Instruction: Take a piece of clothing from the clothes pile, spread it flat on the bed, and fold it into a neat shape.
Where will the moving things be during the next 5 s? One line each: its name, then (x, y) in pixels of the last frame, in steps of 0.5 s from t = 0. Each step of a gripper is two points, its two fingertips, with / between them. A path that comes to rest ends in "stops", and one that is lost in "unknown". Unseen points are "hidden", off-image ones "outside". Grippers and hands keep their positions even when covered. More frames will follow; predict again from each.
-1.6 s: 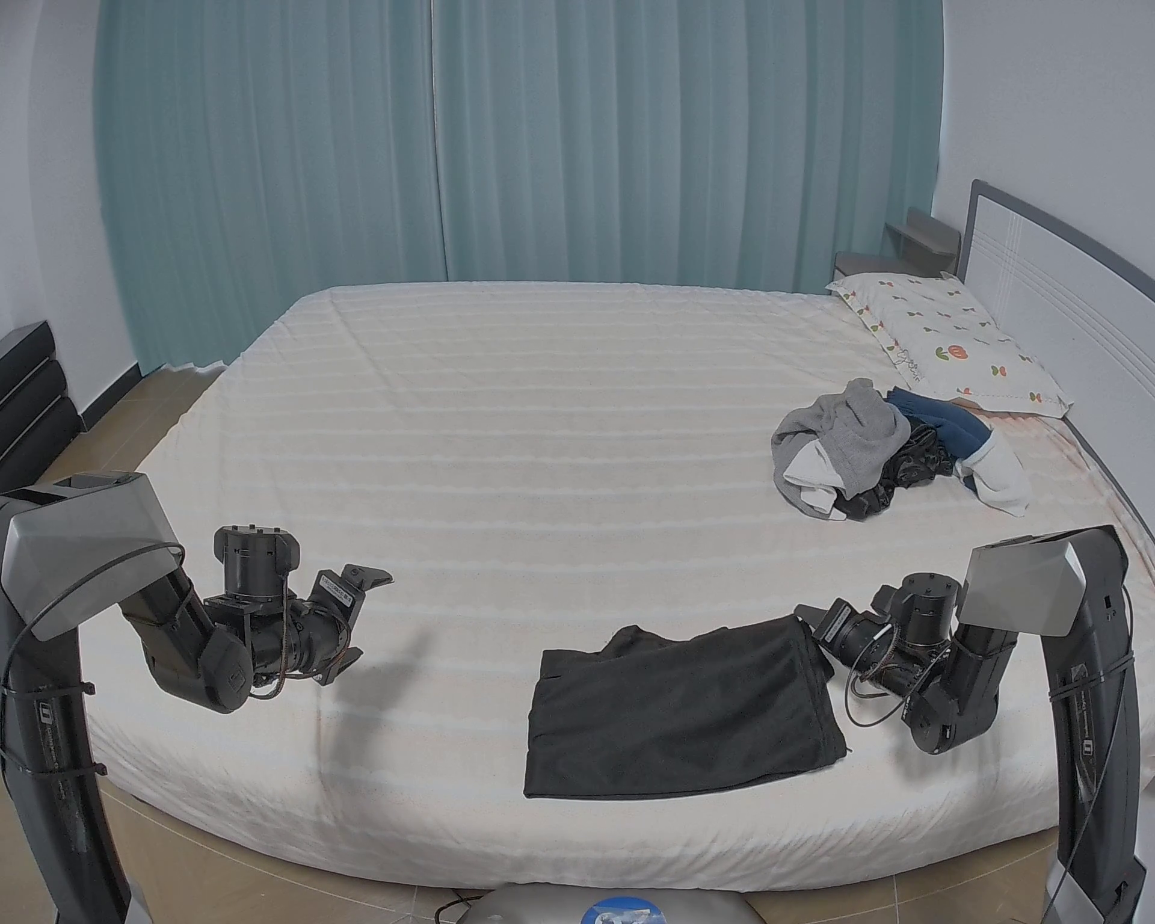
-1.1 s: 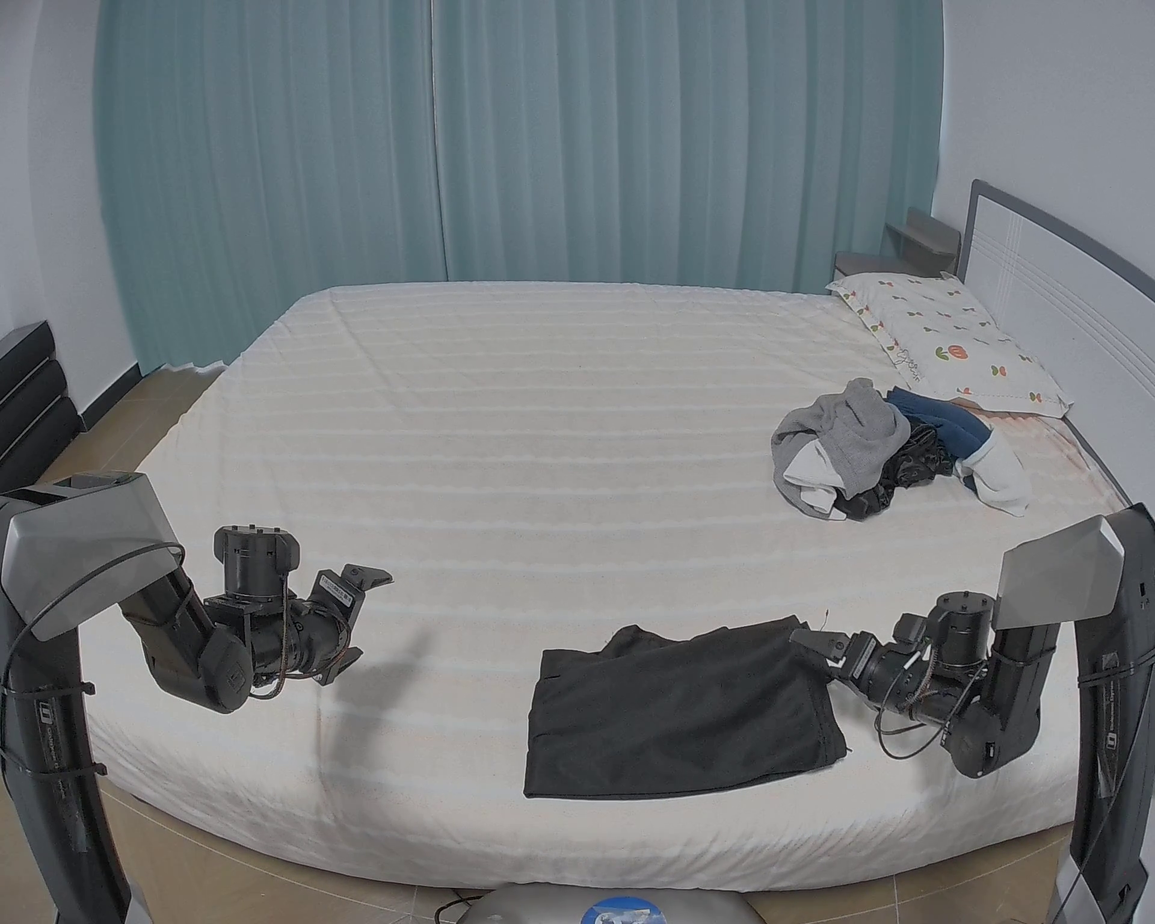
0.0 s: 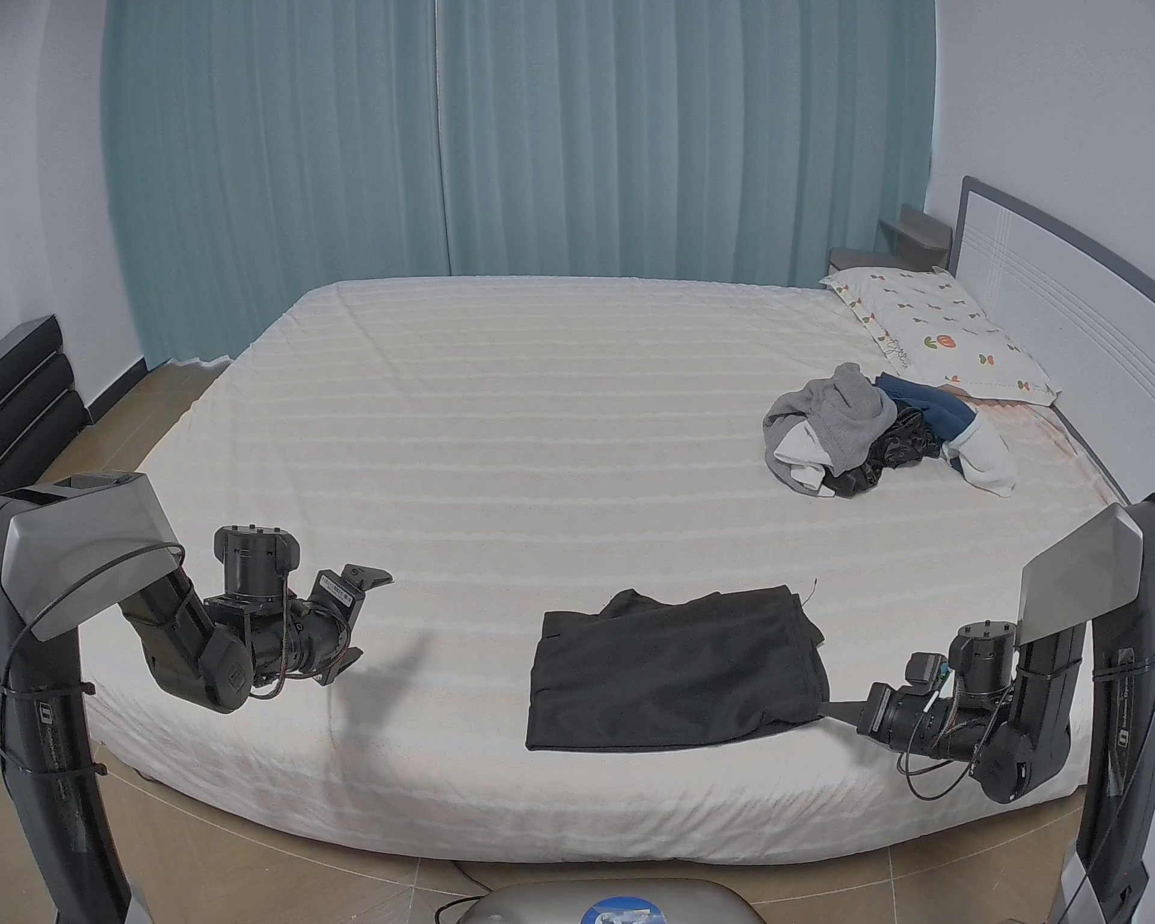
black folded trousers: (677, 673) (679, 674) (680, 675) (682, 685) (685, 709) (687, 726) (689, 741) (689, 744) (689, 744) (689, 736) (685, 706)
robot's right gripper: (823, 699)/(825, 701) (837, 709)/(839, 710) (837, 718)/(846, 720) (824, 652)/(859, 680) (795, 601)/(831, 632) (779, 612)/(816, 642) (797, 639)/(802, 643) (809, 632)/(811, 634) (801, 618)/(829, 641) (850, 578)/(877, 622) (855, 575)/(880, 619)

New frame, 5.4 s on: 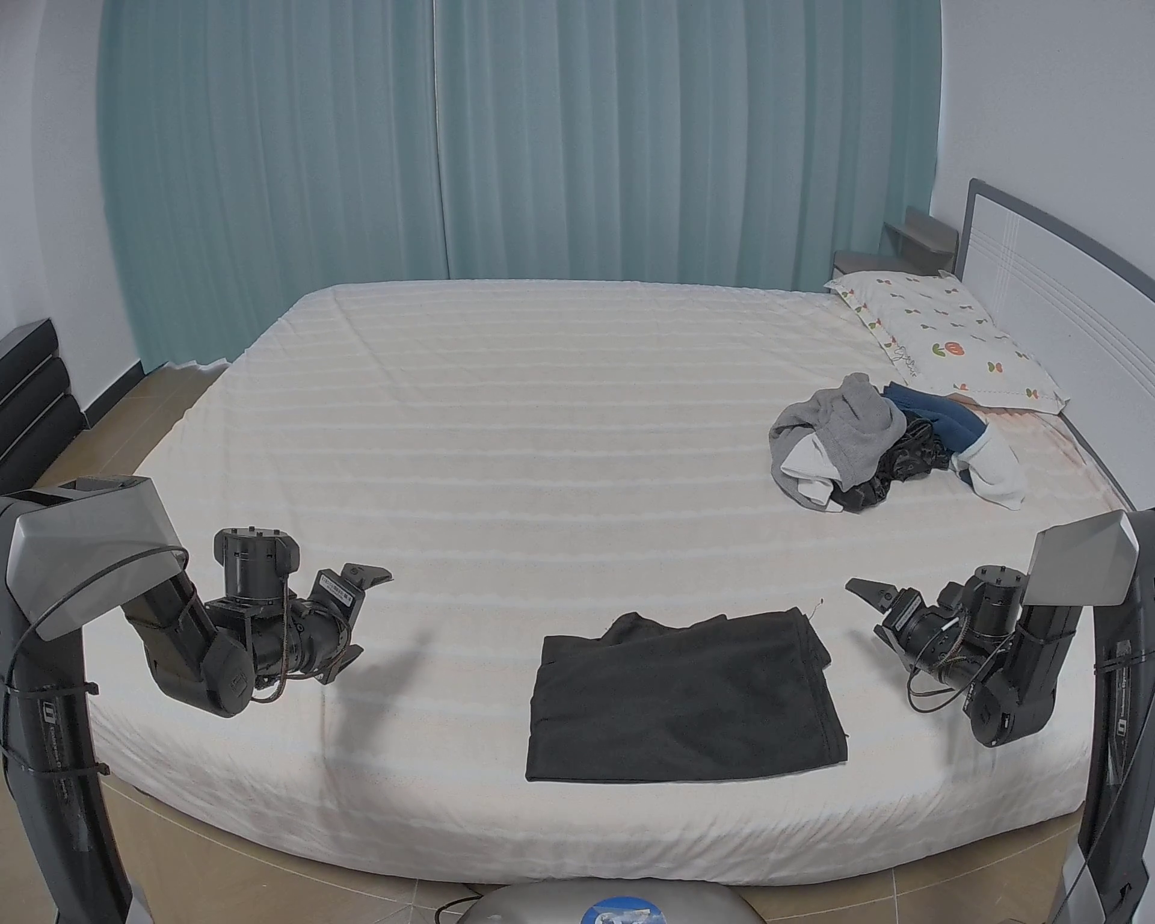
black folded trousers: (684, 700) (666, 700) (585, 704) (552, 713) stops
robot's left gripper: (361, 645)/(389, 575) (362, 646)/(390, 576) (365, 647)/(398, 581) (383, 680)/(440, 640) (388, 698)/(446, 662) (403, 691)/(433, 673) (413, 684)/(417, 681) (412, 681)/(416, 679) (392, 693)/(442, 659) (397, 691)/(455, 657) (423, 679)/(427, 676)
robot's right gripper: (853, 577)/(879, 621) (852, 578)/(878, 622) (848, 581)/(874, 624) (840, 588)/(867, 630) stops

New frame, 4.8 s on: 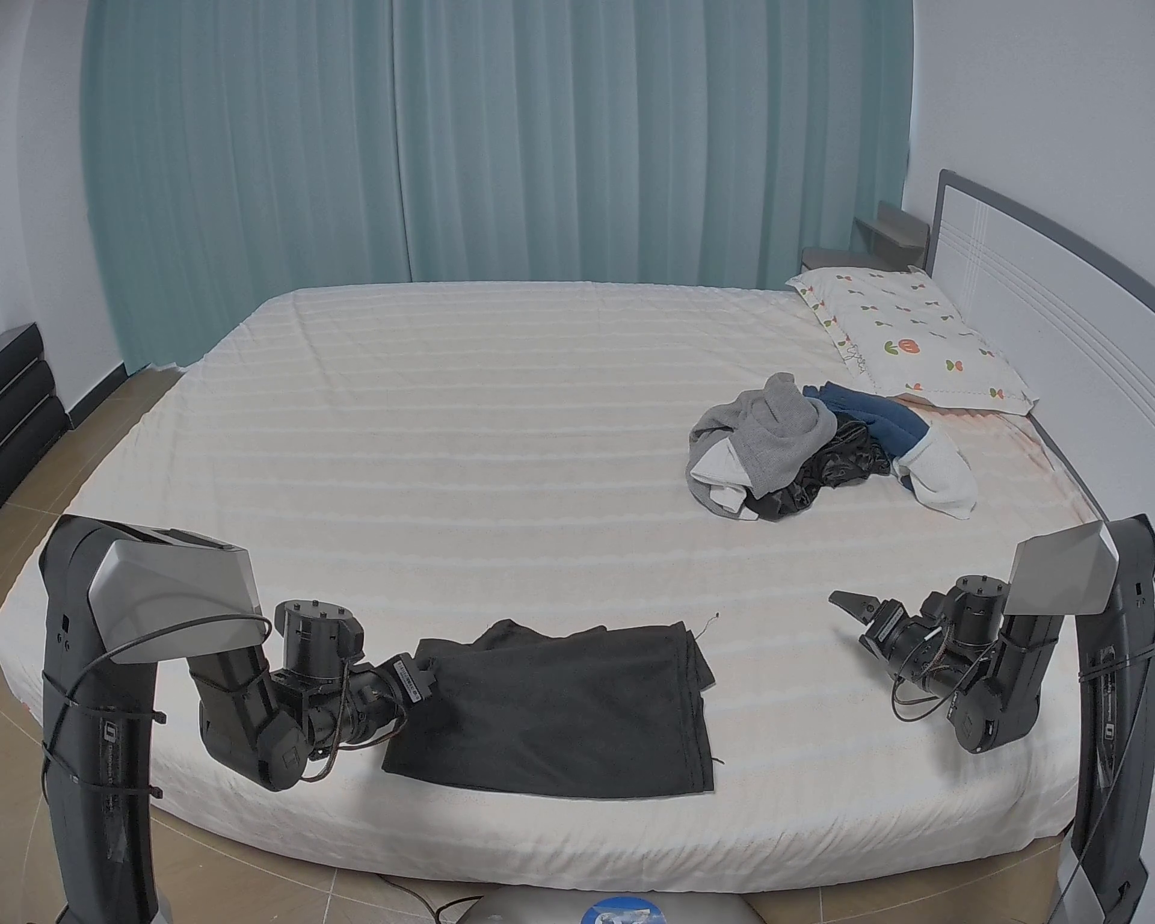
black folded trousers: (552, 713) (546, 711) (545, 711) (542, 708) (533, 703) (526, 698) (525, 694) (530, 695) stops
robot's left gripper: (422, 680)/(431, 675) (411, 674)/(415, 672) (409, 675)/(413, 672) (408, 670)/(411, 667) (390, 663)/(394, 660) (383, 660)/(387, 656) (384, 656)/(388, 653) (385, 656)/(388, 652) (368, 674)/(413, 635) (338, 668)/(381, 618) (298, 594)/(331, 530)
robot's right gripper: (837, 589)/(864, 631) (834, 593)/(863, 634) (831, 597)/(861, 637) (830, 600)/(860, 639) (830, 601)/(860, 640) (830, 599)/(860, 638) (828, 600)/(859, 639) (828, 601)/(859, 640) (829, 601)/(859, 640) (829, 605)/(863, 643) (845, 579)/(891, 608)

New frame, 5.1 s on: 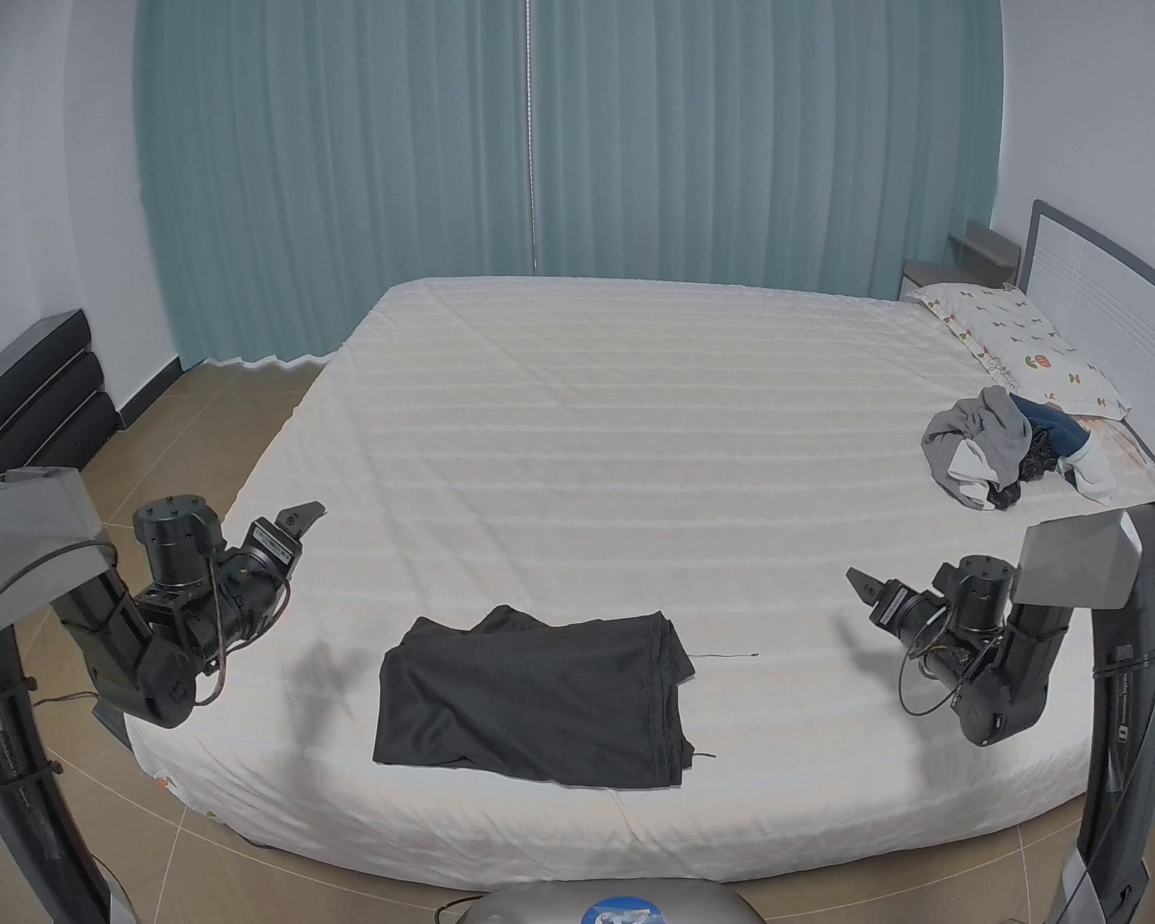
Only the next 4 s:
robot's left gripper: (287, 574)/(320, 508) (207, 522)/(252, 461) (112, 554)/(166, 521) (71, 699)/(137, 716) (17, 733)/(77, 778) (37, 745)/(105, 790) (71, 767)/(151, 832) stops
robot's right gripper: (854, 564)/(903, 593) (929, 524)/(987, 543) (1022, 604)/(1082, 589) (1068, 750)/(1129, 707) (1122, 767)/outside (1119, 743)/outside (1102, 758)/outside (1097, 764)/outside (1077, 785)/(1138, 745)

